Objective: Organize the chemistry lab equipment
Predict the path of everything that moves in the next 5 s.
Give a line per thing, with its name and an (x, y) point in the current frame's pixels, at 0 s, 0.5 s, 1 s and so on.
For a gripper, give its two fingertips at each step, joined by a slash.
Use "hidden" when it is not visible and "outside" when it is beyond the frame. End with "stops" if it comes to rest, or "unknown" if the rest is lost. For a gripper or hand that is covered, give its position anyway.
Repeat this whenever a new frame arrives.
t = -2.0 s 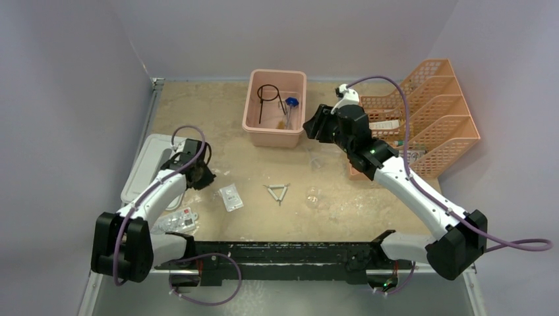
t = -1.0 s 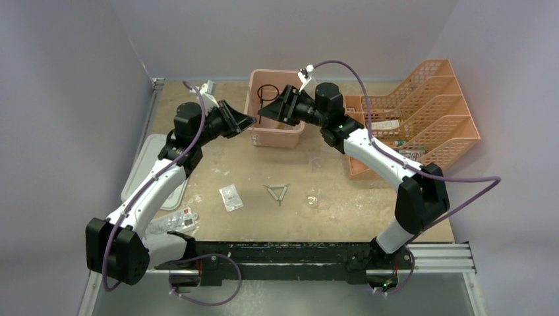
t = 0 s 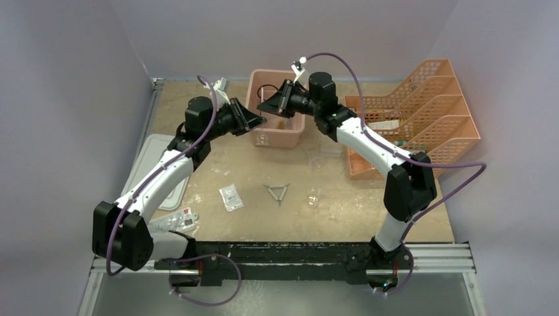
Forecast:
thin clear pipette: (263, 100) (273, 104) (290, 106) (288, 115) stops
robot's left gripper: (264, 120)/(266, 119) (249, 120)/(260, 115) (230, 127)/(244, 122) (225, 129)/(240, 125) (225, 132)/(240, 128) (225, 132)/(240, 128) (220, 133)/(236, 129) (209, 142)/(225, 135) (204, 149)/(219, 140) (207, 152)/(221, 143) (207, 154)/(222, 146)
robot's right gripper: (258, 107)/(259, 108) (270, 97)/(270, 97) (291, 99)/(292, 99) (287, 107)/(288, 107) (288, 109)/(289, 109) (287, 108)/(290, 108) (285, 88)/(293, 87) (276, 135)/(289, 127) (274, 189)/(284, 178) (293, 190)/(316, 179) (303, 200)/(324, 191)

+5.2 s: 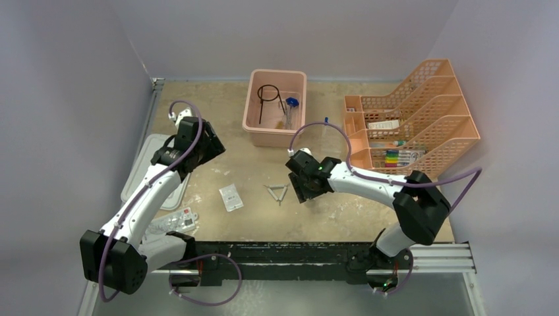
small glass flask: (311, 198) (289, 158) (274, 125) (268, 120) hidden hidden (266, 125) stops
robot's left gripper: (207, 154)/(222, 146) (206, 154)/(221, 146) (203, 152)/(218, 144) (196, 149)/(212, 142) (197, 150)/(214, 143) (197, 150)/(213, 143) (197, 150)/(213, 143) (201, 146)/(217, 139) (210, 137)/(224, 130) (214, 136)/(228, 130) (214, 136)/(229, 130)
robot's right gripper: (303, 197)/(317, 191) (287, 167)/(301, 160) (270, 105)/(284, 101) (263, 123)/(275, 118) (263, 131)/(274, 124) (259, 130)/(273, 122) (253, 116)/(269, 108) (270, 107)/(286, 101) (304, 135)/(320, 133) (312, 153)/(323, 152) (310, 157)/(319, 156)

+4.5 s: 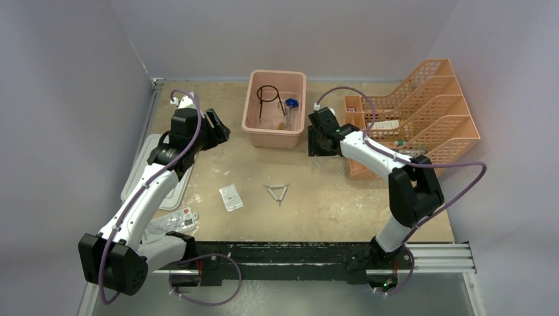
clear plastic beaker: (316, 162) (317, 166) (318, 169) (319, 170) (320, 168) (321, 166) (315, 130) (303, 108) (290, 118) stops
robot's right gripper: (311, 153)/(322, 152) (311, 158)/(319, 157) (313, 169)/(322, 168) (312, 164)/(321, 163) (315, 161)/(316, 161) (314, 154)/(314, 154) (311, 114)/(311, 114) (296, 91)/(296, 91) (283, 107)/(283, 107) (287, 121)/(288, 121) (281, 104)/(293, 104)

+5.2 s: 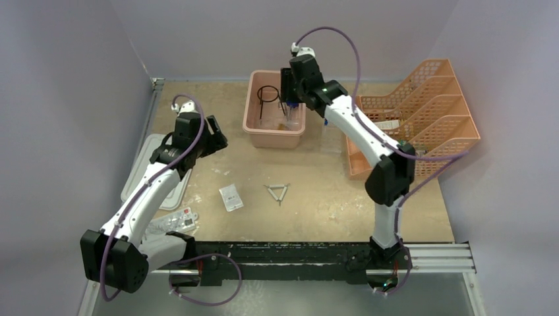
white clay triangle: (278, 192) (278, 192) (278, 192) (278, 192) (277, 194) (276, 190) (281, 128) (277, 120) (274, 121) stops
robot's left gripper: (207, 146)/(225, 139) (203, 163)/(222, 153) (204, 168)/(222, 158) (204, 168)/(222, 159) (206, 169)/(224, 159) (207, 167)/(224, 158) (203, 158)/(220, 147) (200, 153)/(218, 143) (203, 160)/(220, 150) (204, 170)/(221, 160) (209, 185)/(224, 177)
robot's right gripper: (283, 94)/(298, 93) (269, 153)/(285, 147) (278, 193)/(288, 190) (280, 191)/(287, 190) (281, 188)/(283, 188) (282, 183)/(283, 183) (290, 113)/(292, 113) (283, 105)/(284, 105) (278, 120)/(279, 119) (275, 123)/(278, 122) (274, 100)/(285, 99)

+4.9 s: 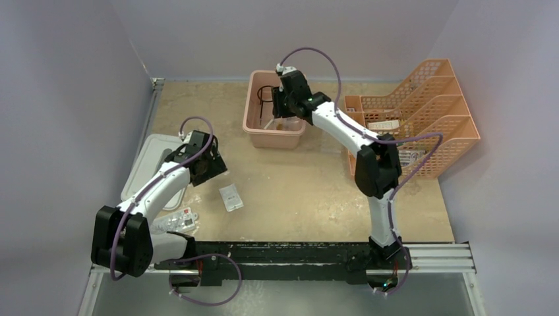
small white packet: (231, 197) (231, 197) (234, 196) (237, 196) (240, 196) (242, 196) (245, 190) (250, 150) (283, 105) (290, 106) (286, 115)
robot's left gripper: (205, 179)/(222, 170) (217, 197)/(228, 191) (225, 191)/(230, 188) (224, 192)/(229, 188) (230, 195)/(234, 191) (233, 195)/(235, 193) (225, 197)/(228, 195) (204, 162)/(210, 158) (202, 161)/(209, 156) (197, 165)/(208, 158) (185, 164)/(201, 156)
robot's right gripper: (273, 112)/(282, 111) (264, 112)/(275, 109) (260, 163)/(271, 159) (253, 182)/(264, 178) (244, 188)/(254, 187) (239, 191)/(244, 190) (245, 189)/(245, 189) (249, 150)/(249, 150) (290, 93)/(290, 93) (292, 107)/(292, 107) (289, 106)/(294, 105)

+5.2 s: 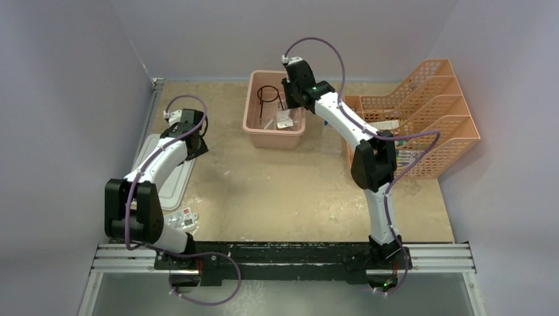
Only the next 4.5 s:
white bin lid: (160, 171) (160, 171) (166, 168) (199, 162) (200, 162) (200, 162) (201, 162) (202, 159) (205, 153) (203, 153)
robot's left gripper: (181, 160)/(197, 153) (186, 164)/(198, 160) (191, 158)/(200, 154) (219, 144)/(226, 137) (196, 143)/(208, 135) (171, 171)/(181, 164) (171, 180)/(180, 174) (180, 175)/(184, 172) (181, 174)/(188, 168) (181, 171)/(185, 168)
robot's right gripper: (290, 102)/(295, 101) (294, 88)/(299, 87) (295, 95)/(300, 94) (299, 97)/(304, 95) (294, 99)/(300, 98) (282, 109)/(287, 107) stops

